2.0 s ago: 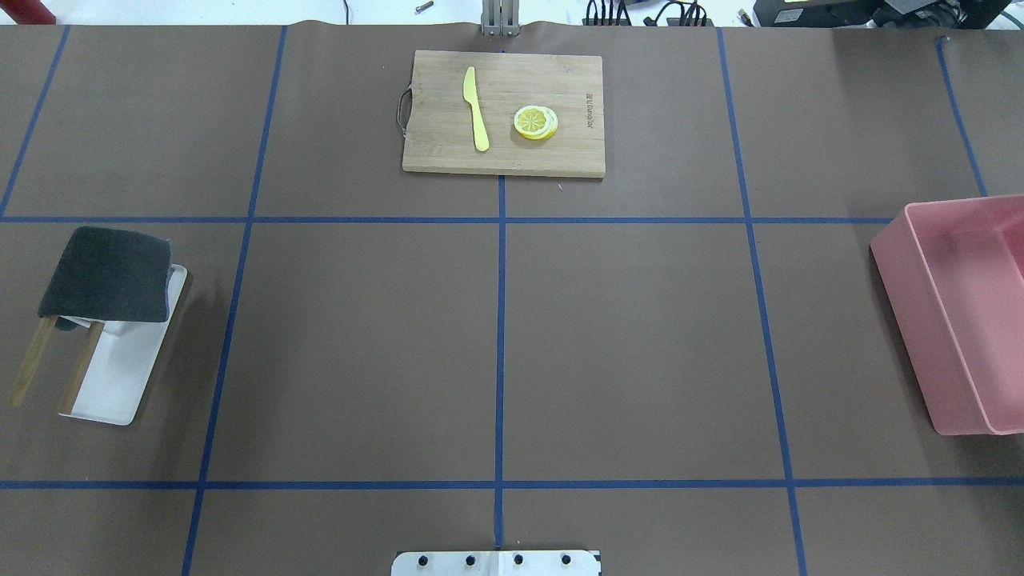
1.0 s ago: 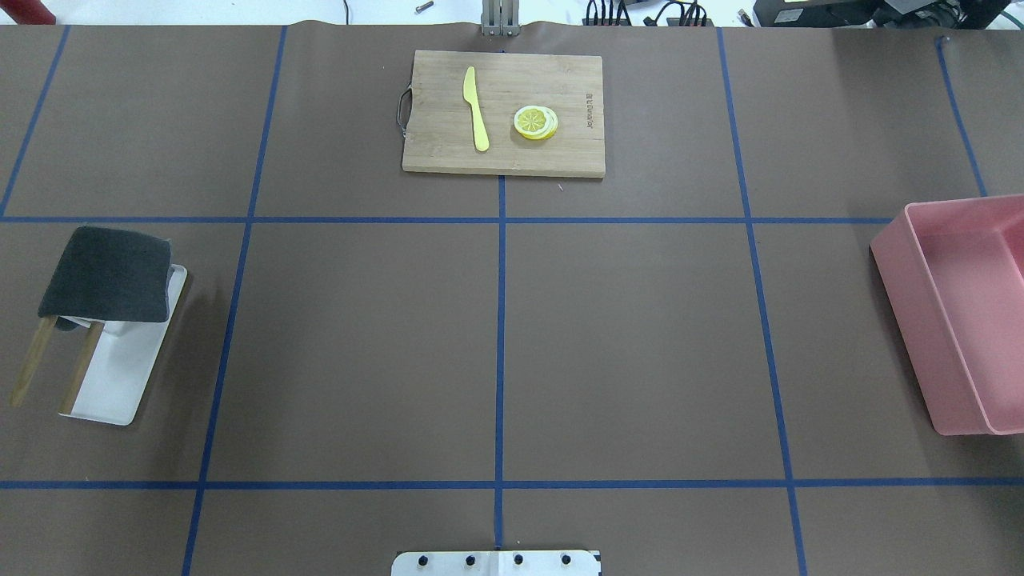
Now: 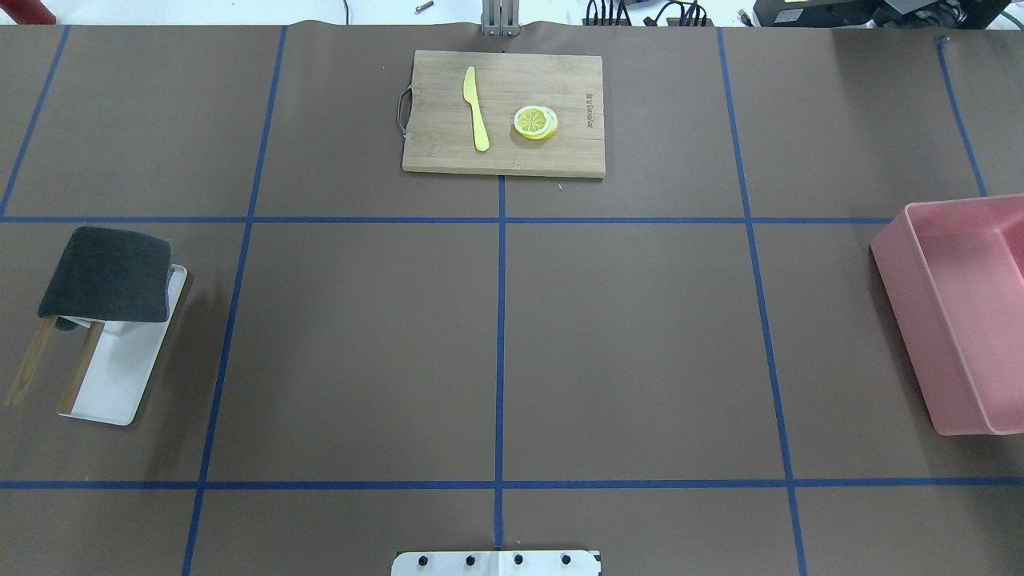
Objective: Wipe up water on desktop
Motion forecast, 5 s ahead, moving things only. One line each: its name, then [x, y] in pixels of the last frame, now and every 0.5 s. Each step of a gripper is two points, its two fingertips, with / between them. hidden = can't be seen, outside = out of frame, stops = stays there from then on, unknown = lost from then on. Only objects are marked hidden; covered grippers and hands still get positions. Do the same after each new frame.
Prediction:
dark grey cloth: [107, 277] [107, 277] [107, 277] [107, 277] [104, 274] [97, 257] [90, 239] [96, 212] [148, 155] [242, 154] [343, 169]
robot's left gripper: outside outside outside/[50, 255] [24, 270]/[59, 279] [39, 273]/[58, 278] [47, 273]/[54, 275] [47, 271]/[49, 272] [50, 197]/[51, 197] [115, 137]/[116, 136] [217, 129]/[219, 128] [315, 137]/[316, 136]
robot's right gripper: outside outside outside outside outside outside outside outside outside [822, 172]/[882, 143] [641, 221]/[700, 179]

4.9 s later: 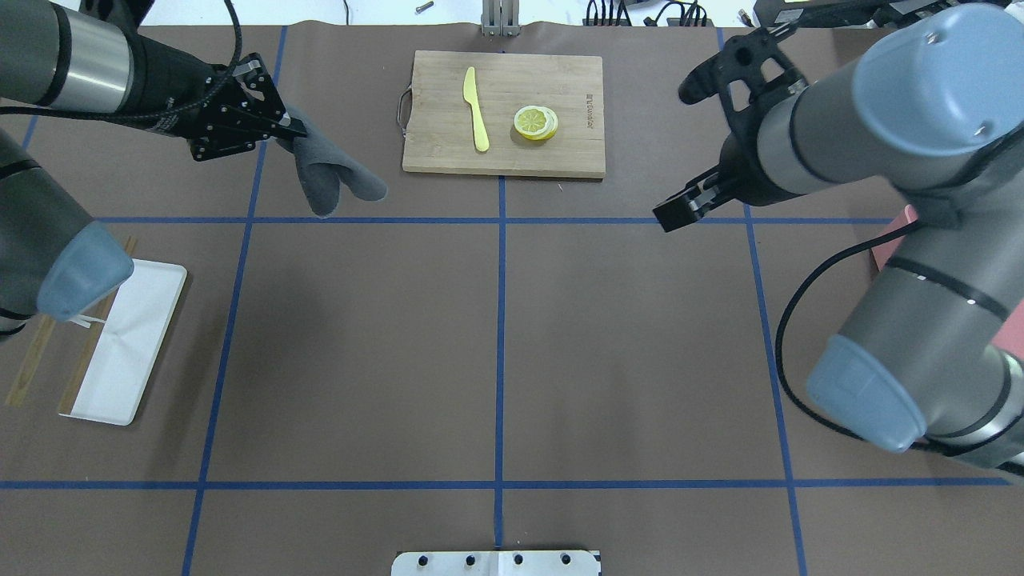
dark grey cloth: [330, 165] [436, 197] [489, 222] [517, 238] [522, 244] [544, 242] [598, 228] [675, 197] [703, 215] [706, 258] [710, 300]
robot's left gripper: [302, 134]/[303, 132] [409, 163]/[410, 161] [481, 195]/[482, 193] [508, 202]/[509, 200] [514, 208]/[515, 207] [478, 225]/[496, 207] [345, 209]/[397, 180] [157, 186]/[213, 183] outside outside outside
robot's right gripper: [661, 215]/[720, 174] [563, 263]/[617, 215] [546, 272]/[597, 224] [546, 271]/[594, 226] [562, 253]/[578, 239] [580, 231]/[581, 229] [625, 168]/[627, 167] [722, 137]/[724, 136] [762, 188]/[765, 187] [764, 274]/[766, 273] [771, 331]/[773, 331]

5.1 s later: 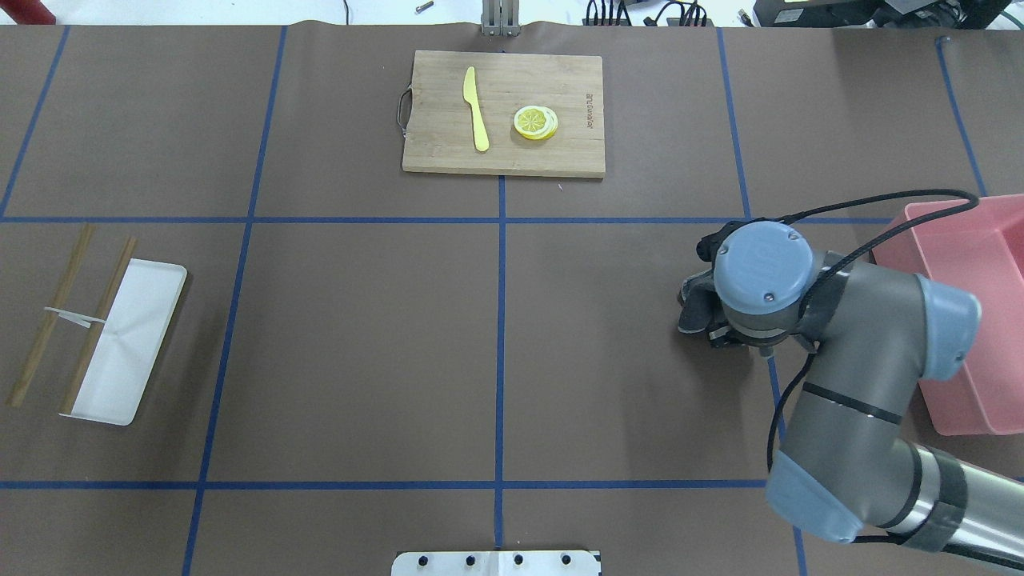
dark grey cloth: [710, 307] [655, 312] [599, 316] [543, 321] [660, 351] [770, 337] [766, 336] hidden hidden [651, 362] [750, 319]
robot's right gripper: [758, 337]/[760, 337] [627, 346]/[628, 346] [483, 334]/[485, 334] [538, 354]/[540, 354] [712, 357]/[714, 357] [846, 335]/[848, 335] [707, 343]/[709, 343] [528, 356]/[530, 357] [523, 365]/[525, 365] [661, 377]/[663, 376] [784, 334]/[787, 334]

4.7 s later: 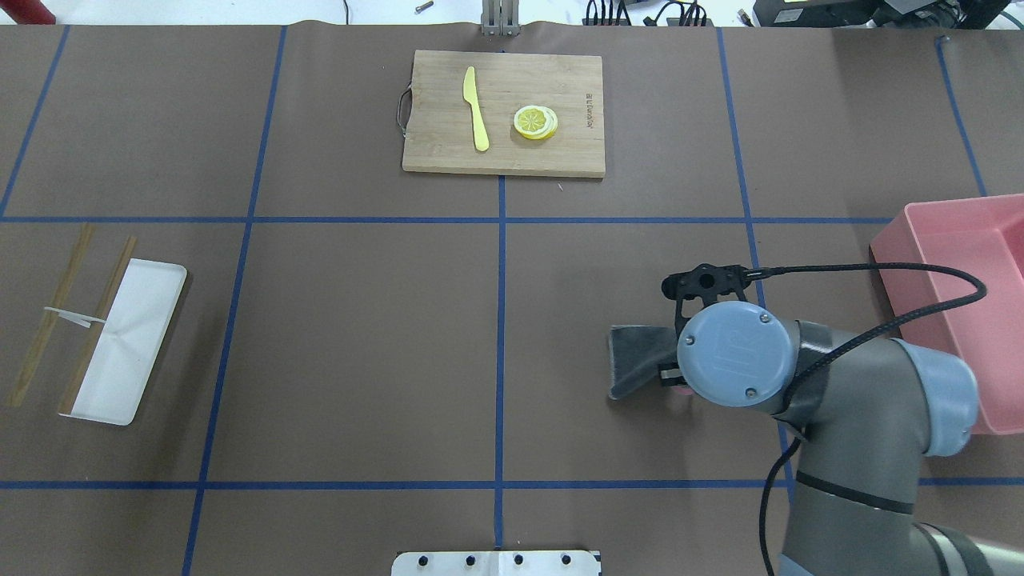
dark grey cloth: [651, 362] [795, 299] [934, 238] hidden hidden [1021, 362] [998, 360] stops
robot's right gripper: [712, 373]/[714, 373] [805, 302]/[807, 302] [1001, 241]/[1004, 240] outside outside outside outside outside outside outside outside

